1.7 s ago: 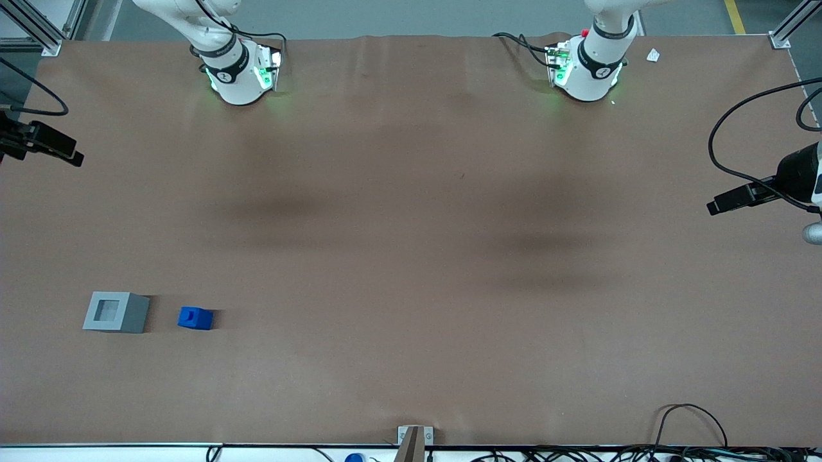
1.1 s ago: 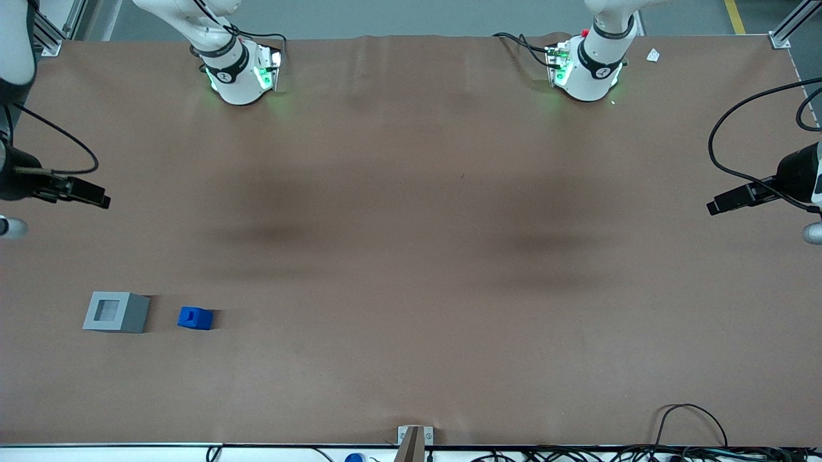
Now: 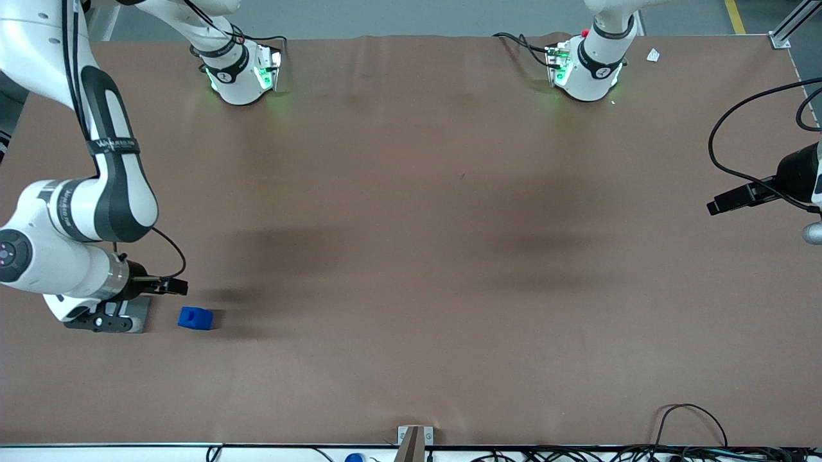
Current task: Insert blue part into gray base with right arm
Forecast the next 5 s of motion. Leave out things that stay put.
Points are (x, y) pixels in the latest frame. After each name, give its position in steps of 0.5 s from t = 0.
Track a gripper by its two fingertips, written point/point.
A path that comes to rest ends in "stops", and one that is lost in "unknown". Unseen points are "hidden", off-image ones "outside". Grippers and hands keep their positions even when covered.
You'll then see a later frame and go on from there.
blue part: (195, 318) (195, 318) (195, 318) (195, 318) (193, 319) (185, 322) (126, 311) (96, 304) stops
gripper: (147, 288)/(185, 290) (164, 310)/(199, 312) (173, 315)/(206, 318) (179, 316)/(204, 318) (184, 315)/(202, 317) (176, 320)/(195, 321) (115, 308)/(135, 310) (80, 299)/(99, 300) (86, 299)/(105, 300) (83, 301)/(102, 302) (85, 307)/(104, 308)

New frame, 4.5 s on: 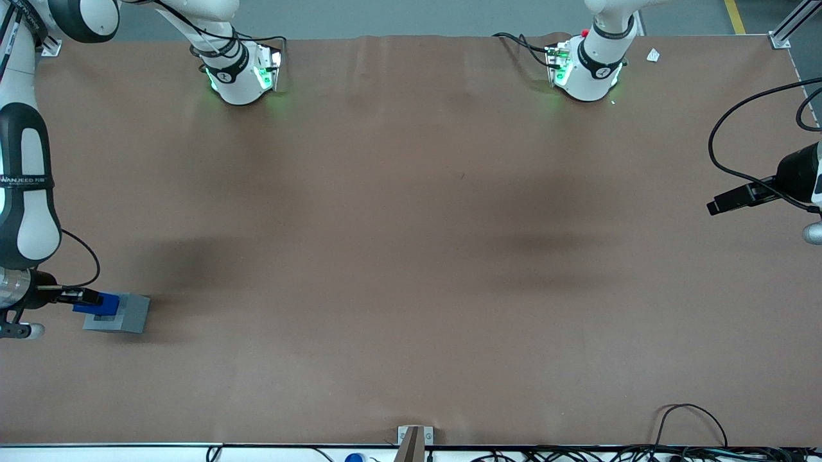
gripper: (83, 301)/(102, 301) (85, 307)/(104, 308) (88, 309)/(106, 310) (87, 310)/(106, 309) (82, 314)/(113, 312) (69, 317)/(105, 315) (39, 295)/(78, 291) outside/(13, 247) outside outside/(37, 198) (22, 182)/(78, 177)

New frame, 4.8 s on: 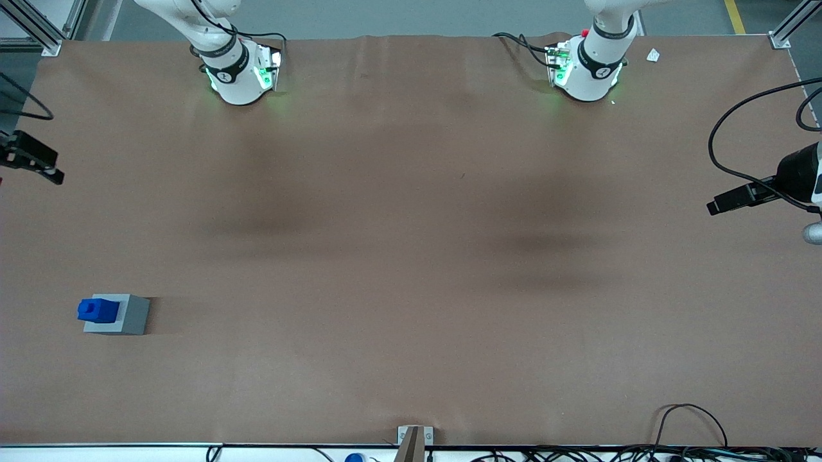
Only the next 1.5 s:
gripper: (4, 186)/(61, 181) (26, 182)/(83, 177) (24, 178)/(80, 175) (29, 172)/(83, 169)

